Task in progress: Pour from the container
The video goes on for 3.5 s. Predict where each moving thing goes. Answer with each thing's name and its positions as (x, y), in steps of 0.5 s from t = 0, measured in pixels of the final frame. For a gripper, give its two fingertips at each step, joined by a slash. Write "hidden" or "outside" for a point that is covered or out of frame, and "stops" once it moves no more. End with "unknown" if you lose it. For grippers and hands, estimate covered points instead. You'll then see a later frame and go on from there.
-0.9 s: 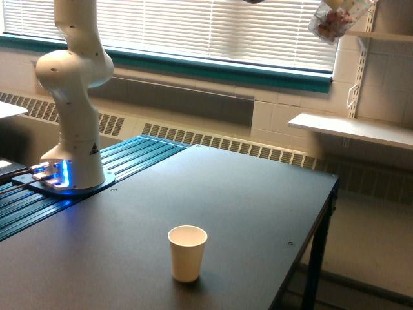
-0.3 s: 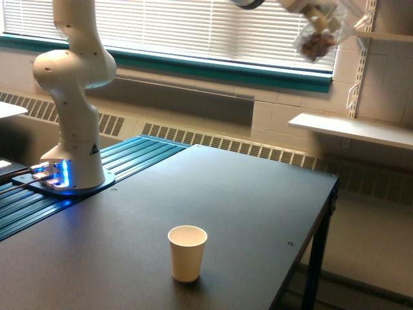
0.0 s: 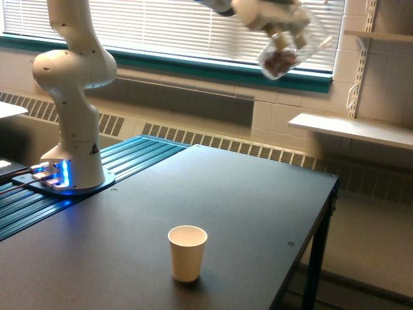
clear plastic cup: (296, 45) (234, 87) (203, 123) (192, 155) (187, 178) (187, 186) (185, 191) (182, 196)
reddish food pieces: (279, 63) (219, 97) (190, 128) (181, 156) (178, 177) (180, 187) (180, 196) (180, 206)
gripper: (291, 48)/(293, 48) (229, 88)/(232, 88) (183, 124)/(186, 124) (175, 157)/(179, 157) (181, 175)/(184, 175) (181, 176)/(185, 176) (175, 184)/(178, 183) (174, 187)/(177, 187)

